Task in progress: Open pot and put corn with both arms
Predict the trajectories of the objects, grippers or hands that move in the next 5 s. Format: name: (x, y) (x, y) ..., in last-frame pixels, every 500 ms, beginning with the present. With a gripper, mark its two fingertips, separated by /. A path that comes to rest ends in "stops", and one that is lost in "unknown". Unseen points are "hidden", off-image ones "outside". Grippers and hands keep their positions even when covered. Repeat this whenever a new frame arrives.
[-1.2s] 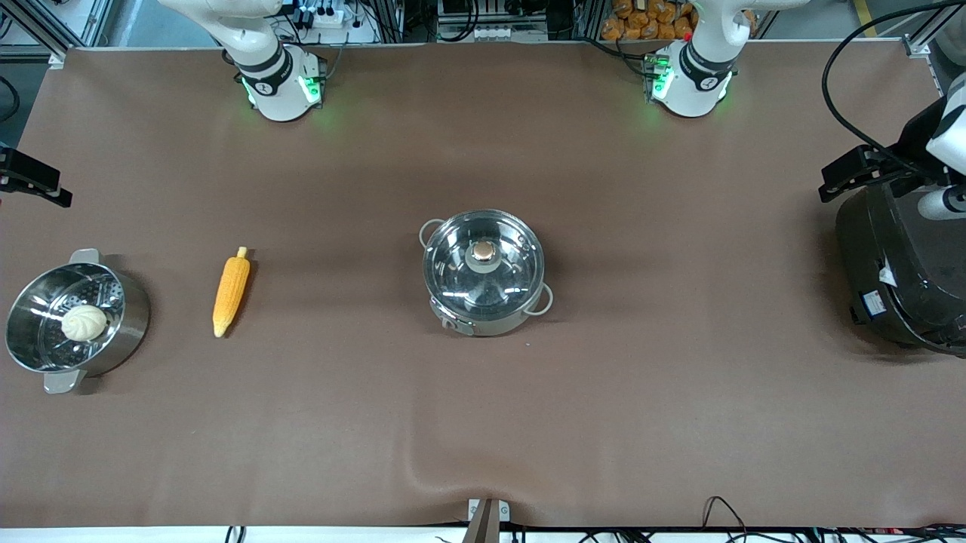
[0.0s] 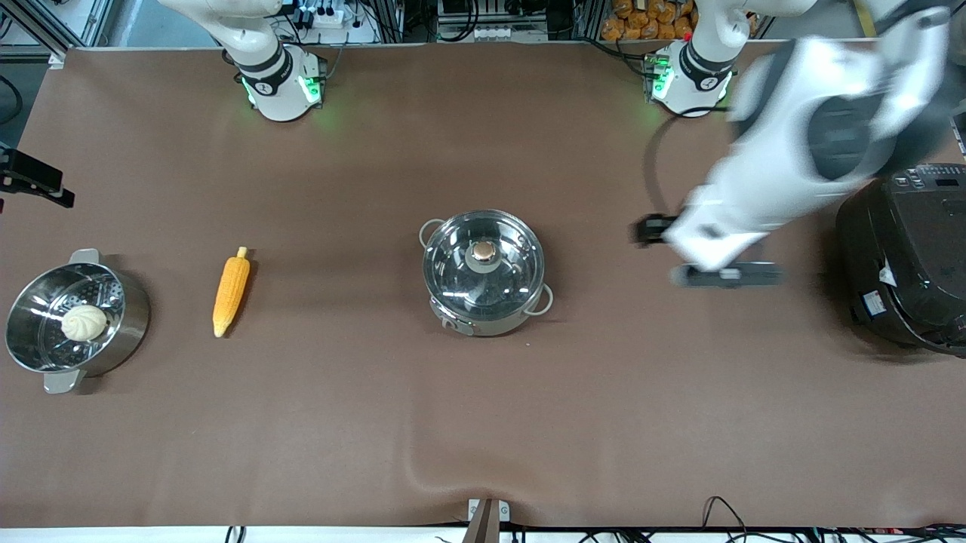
yellow corn cob: (231, 293) (231, 293) (231, 293) (231, 293) (228, 290) (224, 287) (198, 279) (217, 280) (241, 281) (367, 257) (456, 259)
glass pot lid with knob: (483, 262) (483, 262) (483, 262) (483, 262) (483, 262) (483, 262) (507, 266) (611, 251) (731, 252) (779, 283) (757, 285)
robot's left gripper: (642, 244)/(697, 243) (512, 250)/(560, 239) (471, 260)/(516, 247) (467, 259)/(507, 247) (467, 259)/(501, 249) (470, 258)/(493, 251) (500, 269)/(525, 259) (597, 245)/(625, 237) (731, 260)/(761, 254) (794, 292)/(821, 291) (753, 286)/(776, 286)
robot's right gripper: (4, 208)/(71, 203) (77, 274)/(133, 269) (162, 294)/(206, 290) (197, 295)/(236, 291) (213, 299)/(245, 296) (221, 293)/(235, 292) (190, 286)/(206, 284) (206, 289)/(223, 285) (233, 290)/(250, 287) (340, 264)/(358, 262) (461, 262)/(477, 261)

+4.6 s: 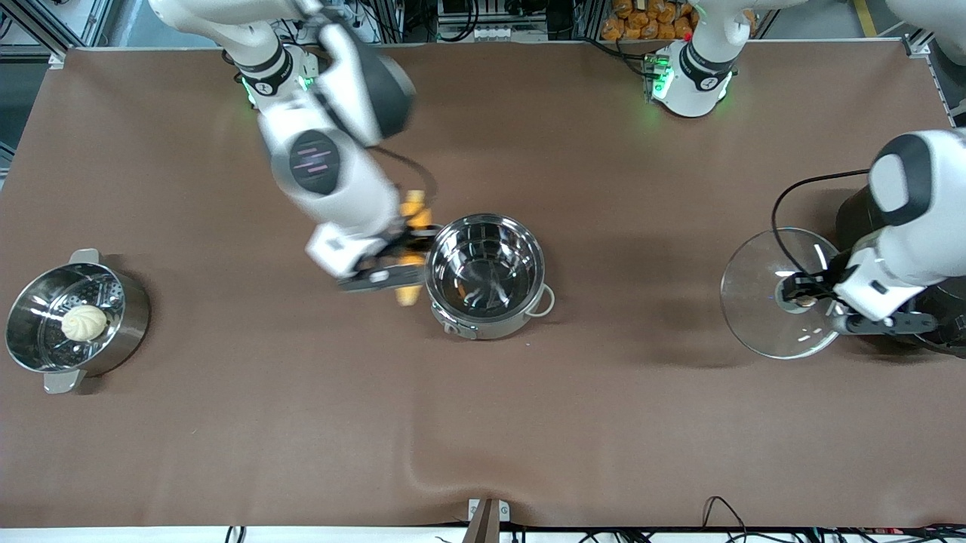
yellow corn cob: (412, 249) (473, 262) (486, 270) stops
glass pot lid with knob: (785, 293) (746, 282) (735, 279) (734, 279) (731, 277) (726, 277) stops
robot's left gripper: (787, 297)/(813, 296) (746, 284)/(768, 283) (736, 279)/(757, 278) (734, 276)/(755, 274) (729, 272)/(750, 270) (727, 273)/(747, 270) (708, 274)/(742, 270) (732, 270)/(775, 265) (784, 250)/(836, 245) (853, 225)/(914, 218) (873, 206)/(938, 199)
robot's right gripper: (401, 256)/(418, 254) (463, 264)/(479, 262) (461, 256)/(501, 254) (387, 278)/(436, 279) (170, 246)/(227, 256) (64, 180)/(129, 191) (25, 205)/(88, 212) (32, 188)/(93, 188) (7, 181)/(74, 181) (10, 182)/(77, 181) (16, 183)/(81, 181)

